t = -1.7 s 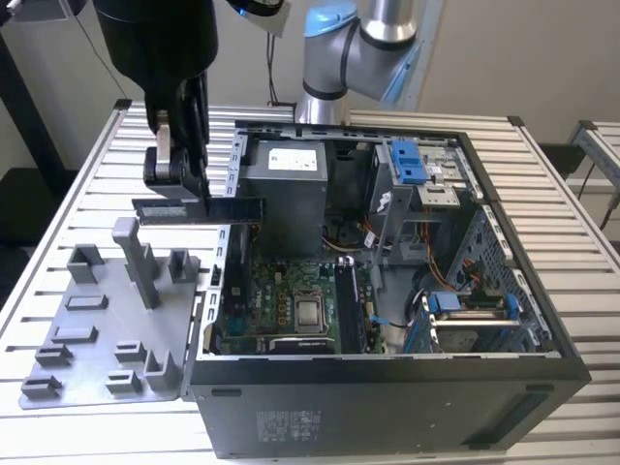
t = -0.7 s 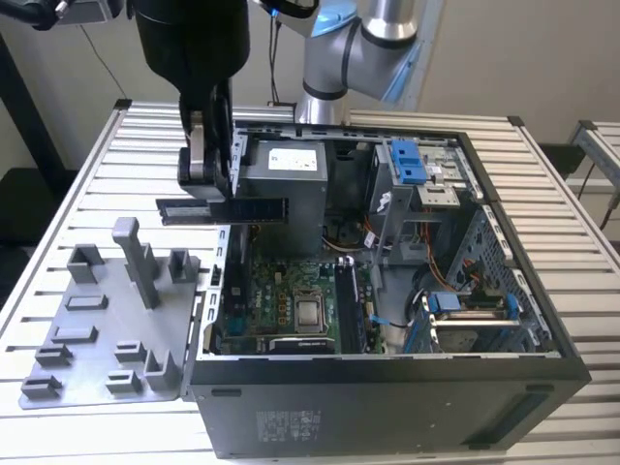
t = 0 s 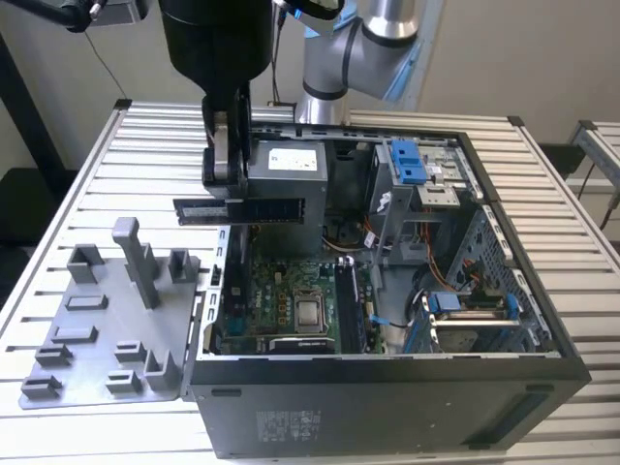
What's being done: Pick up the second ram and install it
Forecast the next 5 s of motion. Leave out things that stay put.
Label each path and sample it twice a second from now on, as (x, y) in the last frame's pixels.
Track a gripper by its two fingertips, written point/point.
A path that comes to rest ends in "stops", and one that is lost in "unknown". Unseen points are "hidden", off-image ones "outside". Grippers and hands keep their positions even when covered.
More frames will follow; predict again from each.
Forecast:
black RAM stick: (239, 211) (251, 211) (263, 211) (275, 211) (288, 211) (300, 211) (312, 211) (324, 211) (334, 211) (344, 211) (354, 211)
black two-finger gripper: (238, 214)/(239, 210) (250, 214)/(251, 210) (262, 214)/(263, 210) (275, 214)/(275, 210) (289, 214)/(289, 210) (303, 214)/(303, 210) (315, 214)/(315, 210) (327, 214)/(327, 210) (337, 214)/(337, 210) (347, 214)/(347, 210) (357, 214)/(356, 210)

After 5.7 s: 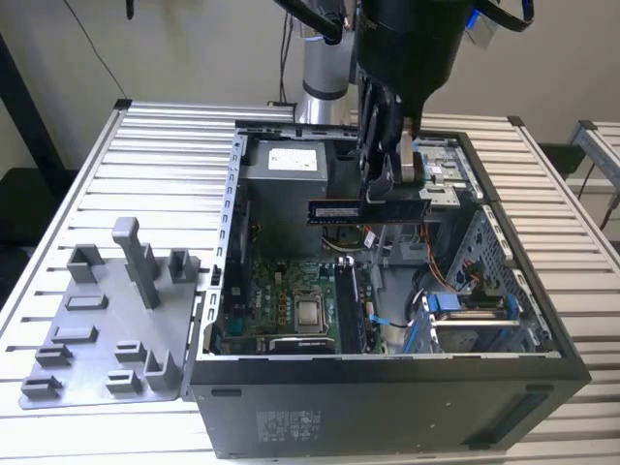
black RAM stick: (368, 211) (376, 212) (382, 212) (388, 212) (392, 212) (394, 212) (395, 212) (395, 211) (394, 207) (393, 203) (392, 199)
black two-finger gripper: (371, 214)/(370, 210) (379, 215)/(378, 211) (385, 215)/(384, 211) (390, 215)/(389, 211) (395, 215)/(394, 211) (397, 215)/(396, 211) (398, 215)/(397, 211) (398, 214)/(397, 210) (397, 210)/(396, 206) (396, 206)/(395, 202) (395, 202)/(394, 198)

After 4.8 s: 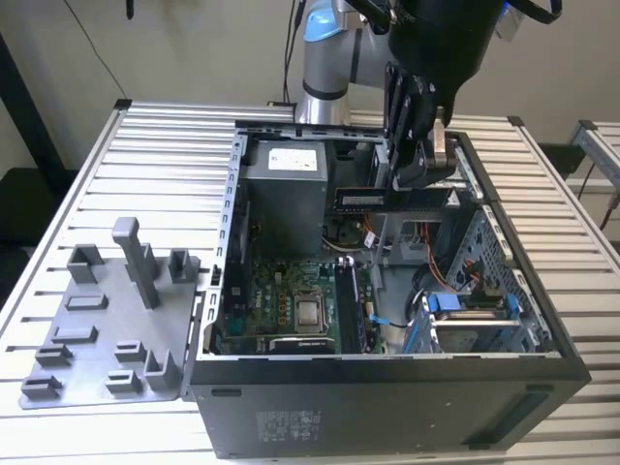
black RAM stick: (392, 201) (391, 196) (390, 191) (388, 185) (386, 176) (384, 167) (381, 158) (379, 150) (377, 141) (376, 136) (375, 134)
black two-finger gripper: (395, 203)/(394, 200) (394, 199)/(393, 195) (393, 194)/(392, 190) (391, 188)/(390, 184) (388, 179)/(387, 175) (386, 170)/(385, 166) (383, 161)/(382, 157) (380, 152)/(379, 149) (378, 144)/(377, 140) (377, 139)/(376, 135) (376, 137)/(375, 133)

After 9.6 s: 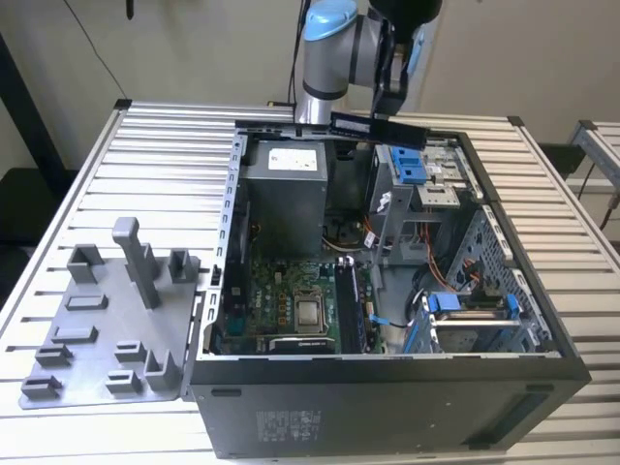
black RAM stick: (379, 131) (379, 131) (380, 131) (380, 131) (381, 132) (382, 133) (384, 134) (386, 135) (387, 136) stops

